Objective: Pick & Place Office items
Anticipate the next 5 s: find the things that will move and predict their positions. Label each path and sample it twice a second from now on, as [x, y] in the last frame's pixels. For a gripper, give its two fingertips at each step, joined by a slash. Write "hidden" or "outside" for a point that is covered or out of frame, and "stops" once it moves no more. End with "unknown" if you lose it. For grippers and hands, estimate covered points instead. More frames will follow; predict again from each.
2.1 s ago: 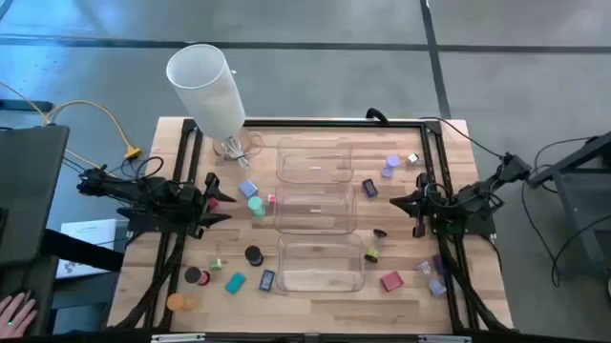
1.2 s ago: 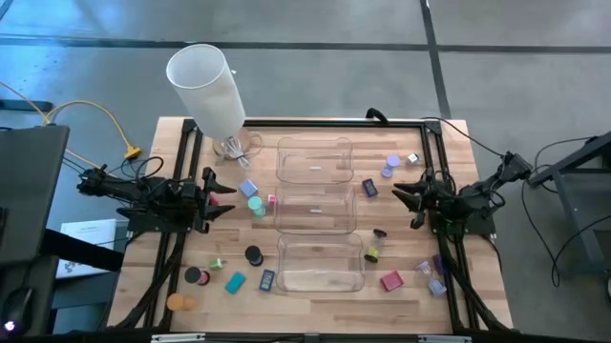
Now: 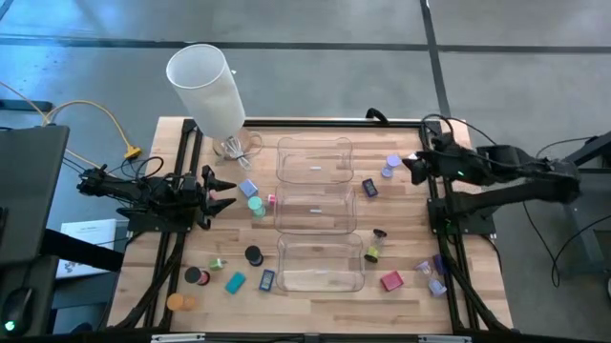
purple sand timer: [390, 166] [390, 166] [390, 166] [390, 166] [389, 166] [389, 166] [379, 170] [355, 180] [331, 190] [318, 197] hidden
robot's right gripper: [401, 160]/[414, 154] [391, 157]/[406, 153] [384, 158]/[399, 153] [385, 162]/[400, 158] [379, 164]/[393, 160] [381, 167]/[393, 163] [388, 167]/[397, 162] [373, 163]/[381, 156] [333, 188]/[337, 179] [318, 203]/[320, 193] [317, 204]/[319, 195]

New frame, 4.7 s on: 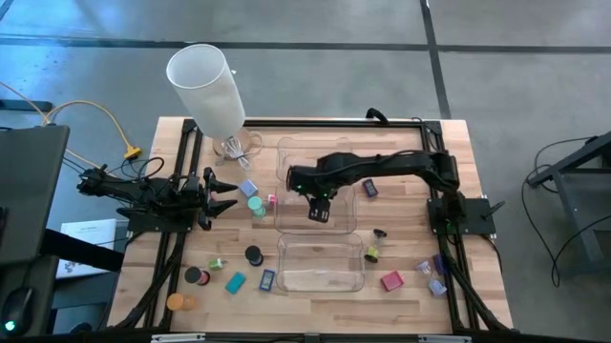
robot's right gripper: [317, 203]/[319, 193] [314, 206]/[317, 195] [313, 201]/[317, 187] [333, 198]/[340, 182] [345, 192]/[353, 176] [371, 188]/[380, 174] [402, 172]/[419, 168] [403, 157]/[419, 158] [405, 158]/[419, 163] [402, 161]/[416, 167] [413, 155]/[426, 161]

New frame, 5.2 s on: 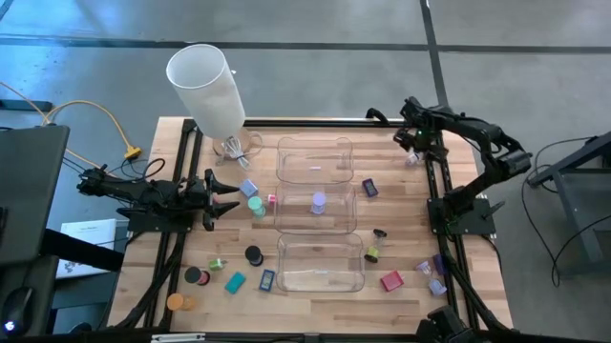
robot's right gripper: [410, 153]/[423, 159] [406, 157]/[418, 164] [410, 159]/[417, 163] [411, 161]/[417, 162] [398, 145]/[405, 145] [360, 131]/[366, 127] [333, 153]/[337, 148] [329, 167]/[334, 162] [329, 168]/[334, 162] [328, 171]/[332, 165] [319, 170]/[322, 163]

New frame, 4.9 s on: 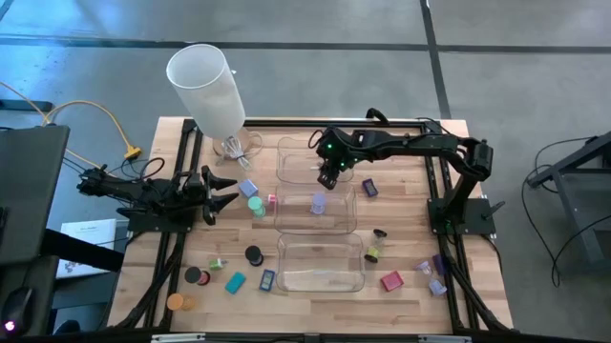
robot's left gripper: [237, 183]/[239, 195] [238, 183]/[239, 195] [238, 183]/[239, 195] [238, 184]/[240, 196] [238, 184]/[240, 196] [238, 184]/[239, 196] [238, 186]/[239, 198] [238, 185]/[238, 200] [240, 192]/[237, 214] [246, 197]/[242, 221] [246, 191]/[240, 214]
robot's right gripper: [321, 172]/[324, 166] [315, 165]/[318, 158] [318, 177]/[321, 171] [315, 183]/[319, 174] [314, 174]/[321, 160] [325, 176]/[335, 161] [351, 179]/[366, 163] [358, 198]/[372, 183] [356, 188]/[373, 172] [360, 197]/[376, 181] [368, 192]/[384, 177]

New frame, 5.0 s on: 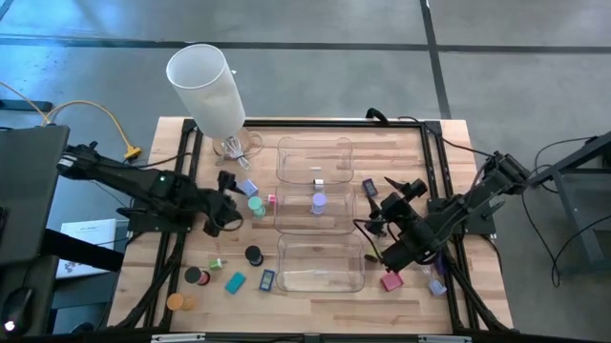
robot's left gripper: [246, 191]/[240, 214] [240, 180]/[232, 202] [243, 172]/[234, 191] [249, 178]/[238, 196] [253, 179]/[242, 197] [253, 185]/[240, 200] [248, 187]/[242, 196] [237, 181]/[232, 191] [231, 182]/[226, 191] [237, 173]/[232, 184] [254, 154]/[249, 167]
robot's right gripper: [368, 192]/[384, 177] [368, 189]/[384, 175] [368, 187]/[384, 173] [368, 187]/[384, 173] [368, 187]/[384, 173] [368, 188]/[385, 174] [369, 189]/[385, 176] [369, 191]/[385, 178] [368, 192]/[384, 179] [368, 194]/[383, 180] [350, 204]/[363, 189]

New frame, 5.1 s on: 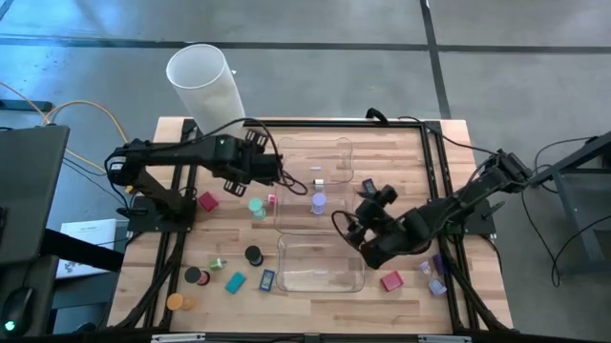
light blue block: hidden hidden [291, 163] [293, 162] [296, 160] [298, 159] [298, 160] [298, 180] [308, 241] [327, 268] [314, 269]
robot's left gripper: [258, 152]/[253, 164] [277, 149]/[272, 162] [291, 151]/[288, 164] [295, 149]/[293, 163] [297, 150]/[295, 164] [298, 147]/[296, 161] [297, 147]/[297, 163] [287, 154]/[289, 175] [257, 170]/[257, 192] [251, 206]/[250, 227] [250, 225]/[249, 246]
robot's right gripper: [342, 208]/[355, 192] [307, 214]/[315, 195] [296, 186]/[304, 169] [293, 173]/[302, 158] [289, 168]/[297, 153] [290, 166]/[293, 160] [290, 168]/[292, 161] [295, 186]/[297, 179] [310, 247]/[309, 239] [328, 274]/[328, 266] [313, 273]/[315, 265]

